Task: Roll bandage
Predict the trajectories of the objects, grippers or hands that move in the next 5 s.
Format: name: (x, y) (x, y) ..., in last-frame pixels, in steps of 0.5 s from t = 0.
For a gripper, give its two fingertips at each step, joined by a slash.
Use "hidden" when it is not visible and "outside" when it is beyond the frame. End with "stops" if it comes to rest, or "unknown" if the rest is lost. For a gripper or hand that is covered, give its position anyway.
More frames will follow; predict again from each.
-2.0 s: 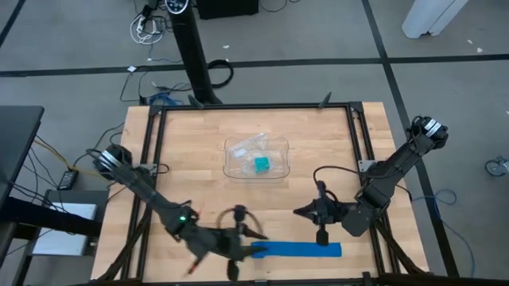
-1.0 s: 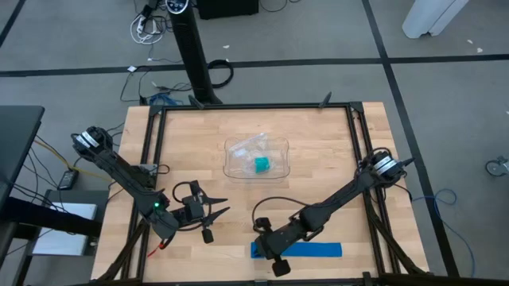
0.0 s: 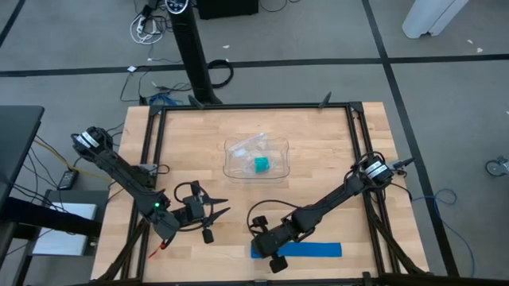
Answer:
blue bandage: (296, 249) (298, 249) (300, 249) (300, 249) (299, 249) (299, 249) (300, 249) (303, 249) stops
robot's right gripper: (255, 252)/(254, 250) (263, 251)/(263, 250) (272, 248)/(271, 247) (283, 245)/(282, 244) (265, 247)/(265, 245) (260, 249)/(260, 248) (267, 249)/(267, 248) (281, 251)/(280, 250) (297, 246)/(297, 244) (271, 250)/(271, 250) (270, 253)/(270, 253)

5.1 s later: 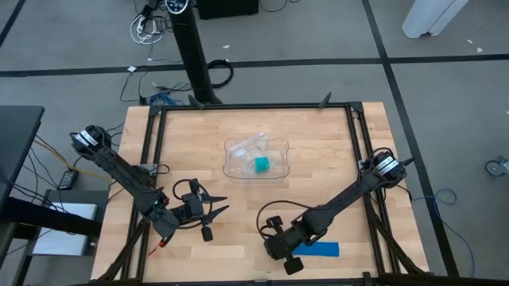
blue bandage: (307, 249) (309, 249) (314, 248) (315, 248) (315, 247) (314, 247) (318, 246) (323, 245) stops
robot's right gripper: (271, 252)/(271, 252) (277, 255)/(276, 254) (293, 254)/(293, 252) (307, 243)/(306, 242) (289, 250)/(289, 249) (288, 253)/(288, 252) (302, 249)/(302, 248) (323, 245)/(322, 244) (308, 247)/(308, 245) (296, 249)/(296, 248) (304, 248)/(304, 247)

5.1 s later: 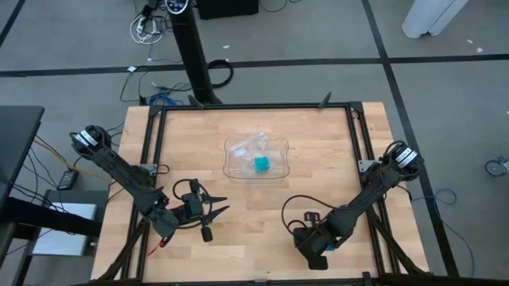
robot's left gripper: (227, 199)/(229, 206) (227, 199)/(229, 206) (227, 199)/(229, 206) (227, 199)/(229, 206) (227, 199)/(229, 206) (234, 202)/(235, 210) (245, 175)/(246, 182) (245, 144)/(246, 150) (249, 127)/(250, 133) (245, 129)/(246, 134) (244, 132)/(245, 137)
robot's right gripper: (308, 248)/(308, 247) (335, 249)/(335, 248) (316, 248)/(316, 247) (320, 246)/(320, 245) (334, 245)/(334, 245) (336, 235)/(336, 235) (308, 211)/(308, 211) (281, 180)/(281, 180) (255, 149)/(255, 149) (266, 127)/(266, 126) (262, 131)/(263, 125)

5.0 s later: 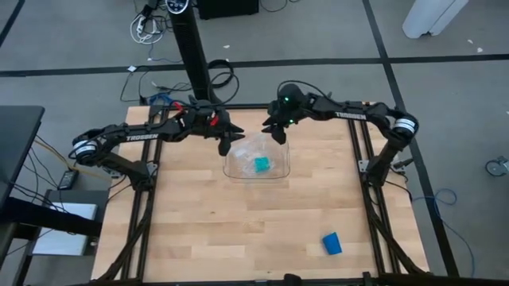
robot's left gripper: (244, 132)/(245, 137) (242, 134)/(243, 139) (242, 134)/(243, 139) (242, 134)/(243, 139) (242, 134)/(243, 139) (243, 137)/(244, 142) (249, 133)/(250, 139) (257, 137)/(258, 144) stops
robot's right gripper: (262, 131)/(263, 125) (263, 139)/(263, 134) (265, 137)/(265, 133) (263, 140)/(263, 137) (260, 141)/(260, 139) (260, 139)/(260, 139) (260, 139)/(260, 139) (259, 138)/(259, 138) (260, 142)/(260, 142) stops

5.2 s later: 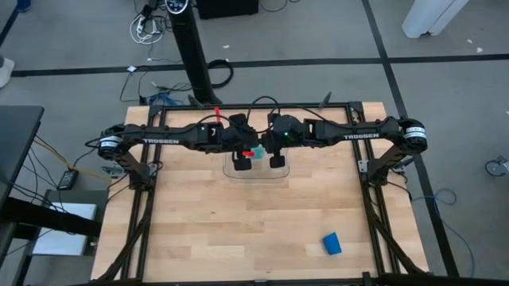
clear plastic bag with teal roll: (254, 149) (252, 150) (251, 147) (251, 146) (253, 146) (257, 148) (260, 149) (265, 152) (267, 150) (265, 167) (263, 180)
robot's left gripper: (254, 140)/(254, 141) (249, 140)/(249, 141) (252, 140)/(252, 141) (251, 137)/(251, 139) (254, 137)/(255, 138) (257, 138)/(257, 140) (253, 141)/(253, 143) (247, 140)/(247, 140) (259, 146)/(259, 147) (256, 140)/(256, 143) (248, 160)/(248, 162)
robot's right gripper: (257, 143)/(257, 142) (257, 142)/(257, 142) (259, 145)/(258, 139) (262, 143)/(262, 135) (259, 144)/(259, 137) (255, 141)/(255, 140) (255, 141)/(255, 141) (255, 143)/(255, 143) (262, 147)/(262, 147) (269, 147)/(269, 147) (265, 177)/(265, 177)

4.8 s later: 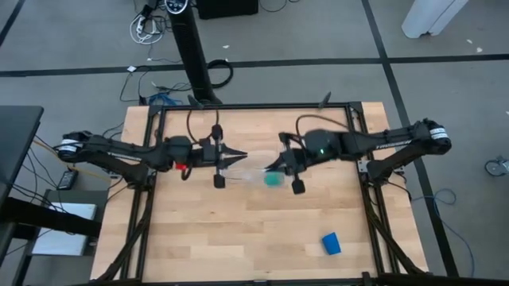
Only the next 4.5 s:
clear plastic bag with teal roll: (264, 177) (261, 185) (260, 194) (259, 197) (259, 195) stops
robot's left gripper: (248, 153)/(249, 155) (251, 165)/(251, 167) (255, 170)/(255, 173) (255, 180)/(255, 185) (258, 178)/(258, 185) (258, 180)/(258, 187) (258, 179)/(258, 186) (257, 178)/(257, 181) stops
robot's right gripper: (265, 170)/(265, 170) (262, 181)/(262, 181) (256, 188)/(256, 188) (258, 187)/(258, 187) (257, 183)/(257, 183) (257, 182)/(257, 182) stops

